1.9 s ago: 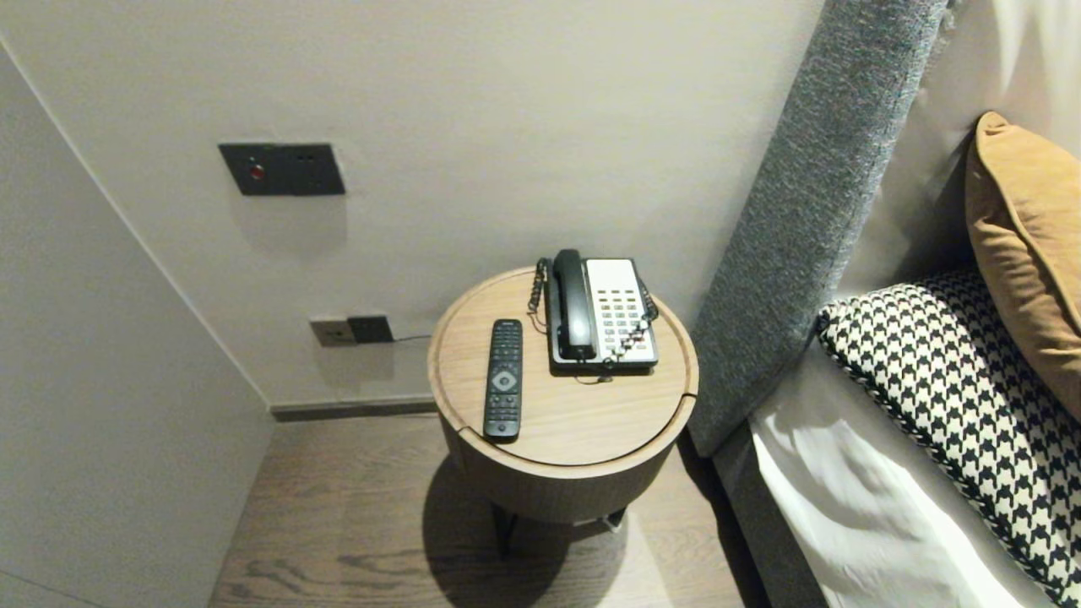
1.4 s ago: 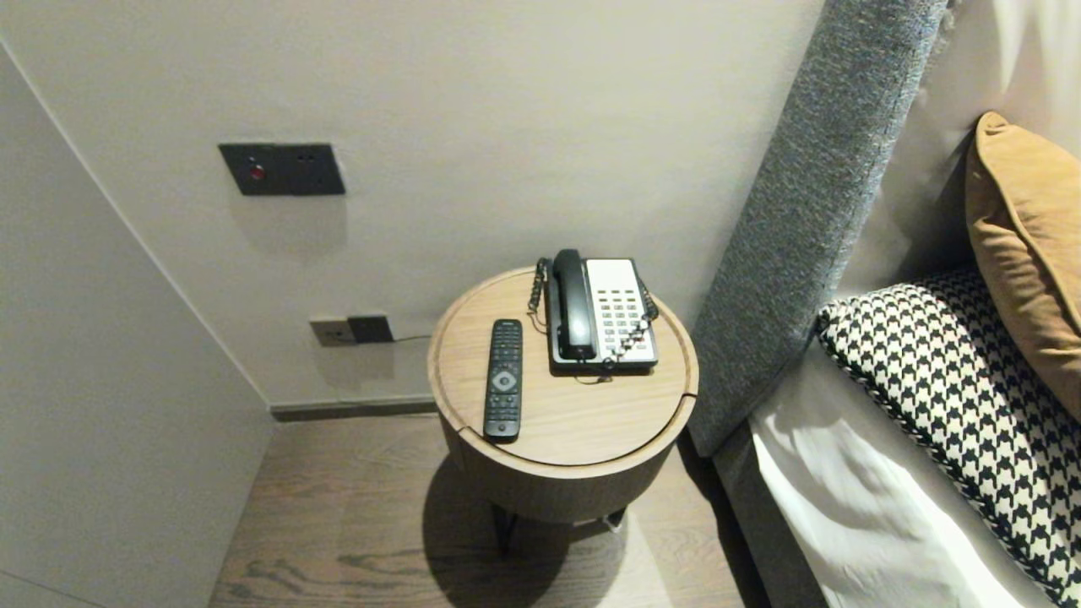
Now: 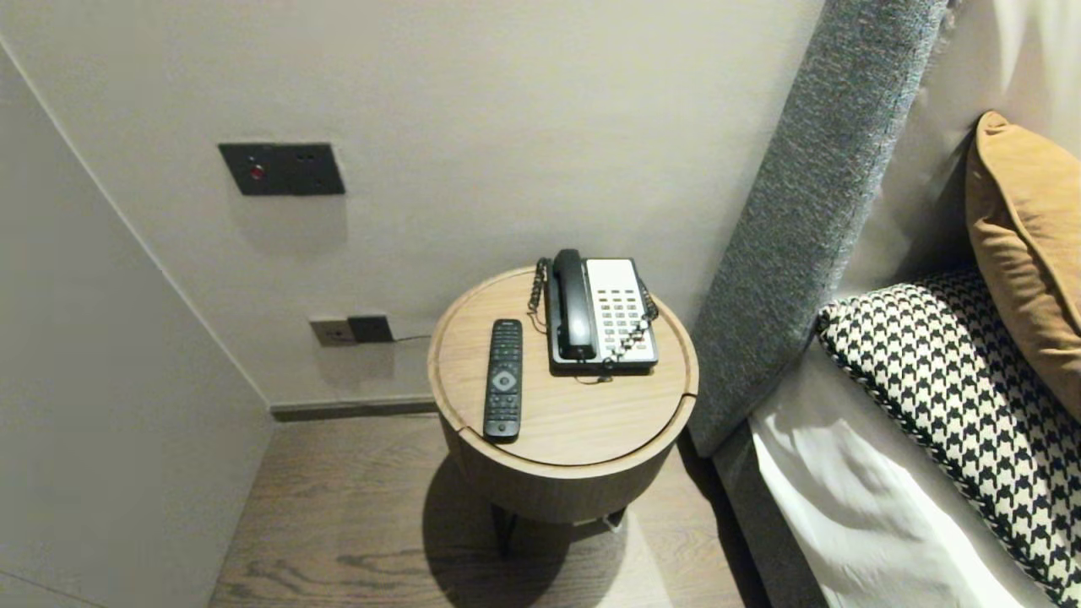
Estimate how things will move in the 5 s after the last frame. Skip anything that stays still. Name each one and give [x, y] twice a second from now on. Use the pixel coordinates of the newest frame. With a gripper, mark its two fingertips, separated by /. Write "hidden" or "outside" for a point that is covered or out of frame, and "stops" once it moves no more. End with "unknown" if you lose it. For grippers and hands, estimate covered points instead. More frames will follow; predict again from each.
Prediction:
wooden drawer with curved front: [564, 434] [564, 434] [564, 434] [564, 434] [564, 434] [564, 434] [564, 434] [565, 437] [572, 458] [580, 484] [592, 519]
robot's left gripper: outside [166, 352]/[168, 353] [365, 362]/[367, 362] [460, 388]/[462, 388] [506, 421]/[507, 421] [525, 443]/[526, 444] [532, 450]/[533, 450] [527, 463]/[529, 463] [527, 488]/[529, 488] [533, 524]/[534, 525] [538, 578]/[540, 579]

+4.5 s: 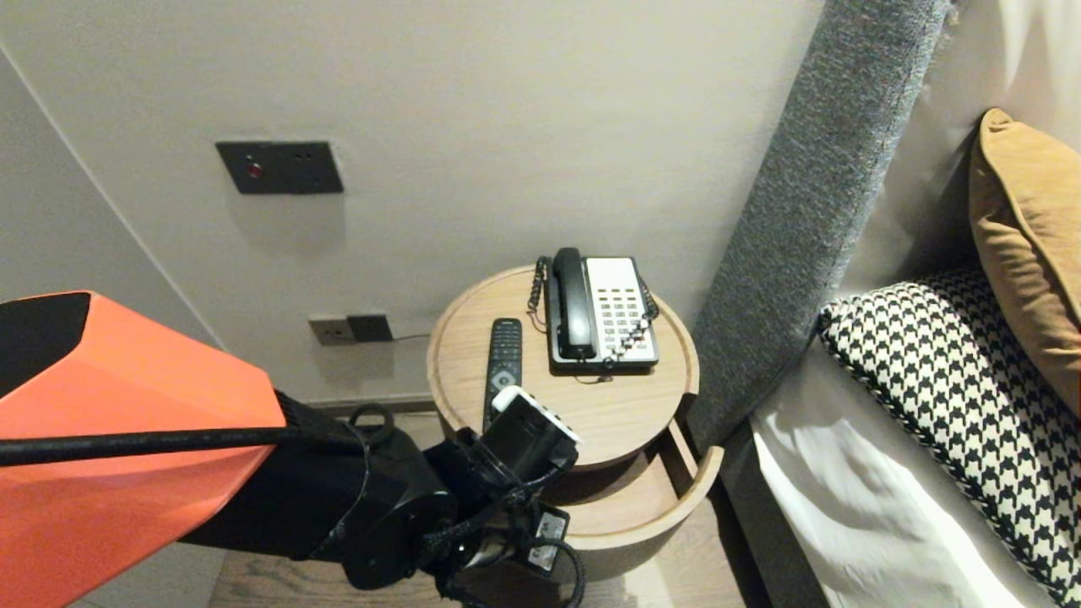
wooden drawer with curved front: [579, 481] [591, 517] [598, 538] stops
robot's left gripper: [532, 521]/[534, 522] [538, 575]/[540, 575] outside outside [556, 509]/[558, 509] [515, 389]/[516, 389] [473, 356]/[501, 355] [460, 354]/[517, 352] [467, 348]/[533, 344] [465, 360]/[534, 356] [470, 365]/[538, 362]

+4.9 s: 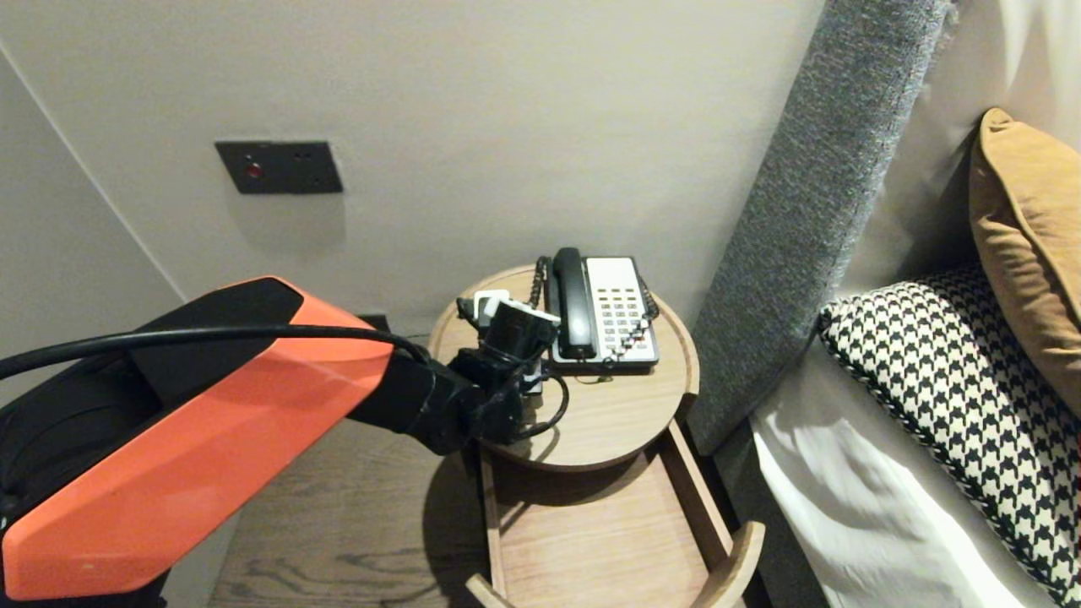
black remote control: [503, 380] [503, 380] [509, 380] [522, 385] [539, 392] [556, 399] [612, 464] [641, 529] [638, 547] [627, 544] [616, 541]
robot's left gripper: [469, 366]/[538, 362] [475, 366]/[544, 363] [483, 369]/[543, 366] [496, 371]/[529, 369] [499, 350]/[535, 348] [527, 363]/[568, 370] [599, 443]/[643, 474] [631, 504]/[667, 550] [623, 521]/[654, 568] [617, 515]/[646, 558] [615, 509]/[641, 550]

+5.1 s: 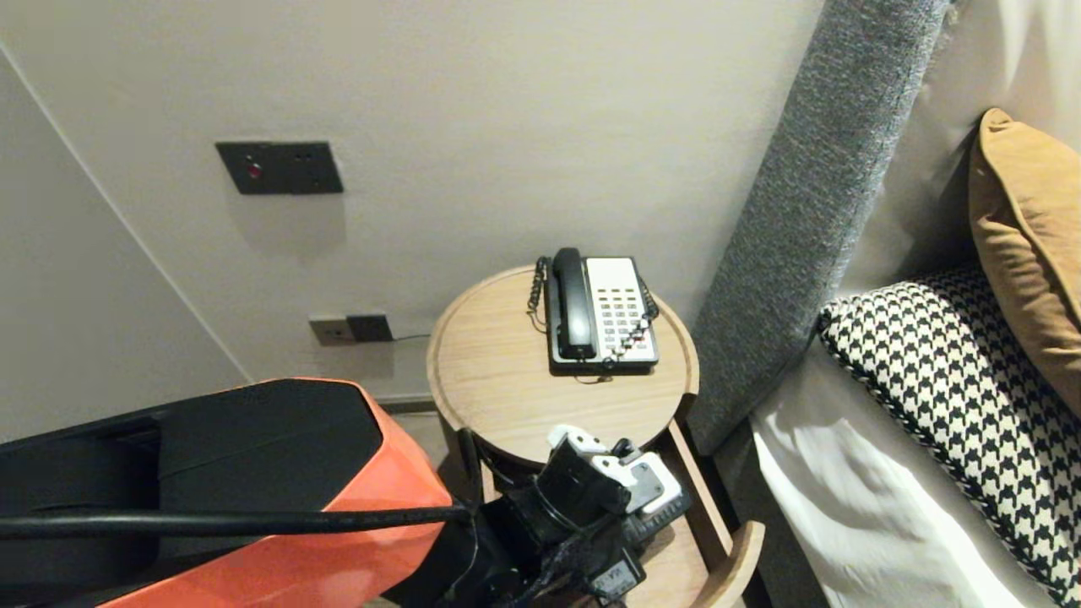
black remote control: [613, 540] [610, 542] [606, 544] [602, 545] [597, 540] stops
robot's left gripper: [615, 506]/[641, 546] [609, 514]/[633, 554] [610, 517]/[634, 556] [606, 519]/[629, 556] [598, 514]/[621, 549] [594, 516]/[616, 550] [593, 517]/[616, 552] [591, 513]/[618, 554] [588, 491]/[629, 551] [580, 471]/[630, 541] [564, 455]/[621, 533]

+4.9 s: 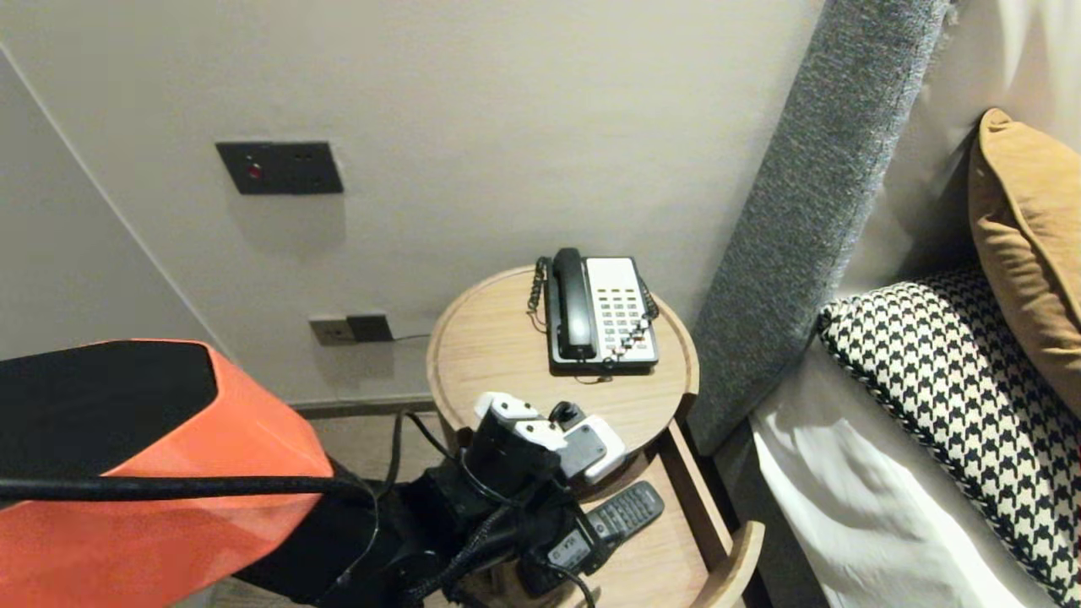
robot's left gripper: [567, 458]/[622, 536] [523, 438]/[586, 512] [437, 450]/[472, 481] [327, 429]/[328, 430] [194, 427]/[196, 428] [104, 489]/[107, 489] [88, 593]/[91, 594] outside outside outside outside

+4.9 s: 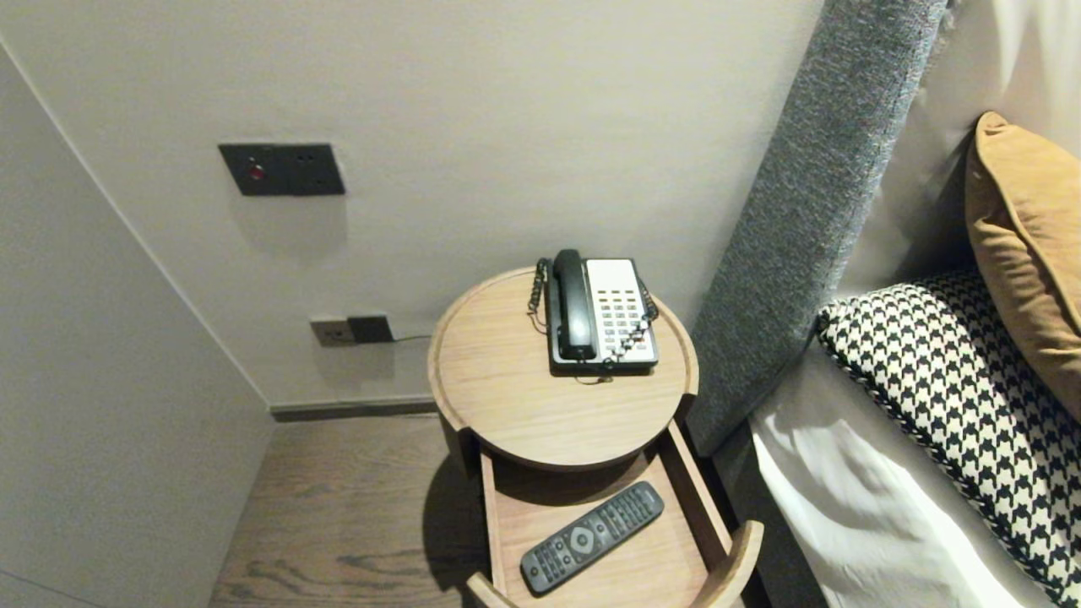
robot's left gripper: outside outside outside outside outside outside outside [44, 598]/[47, 599] [224, 592]/[226, 593] outside outside

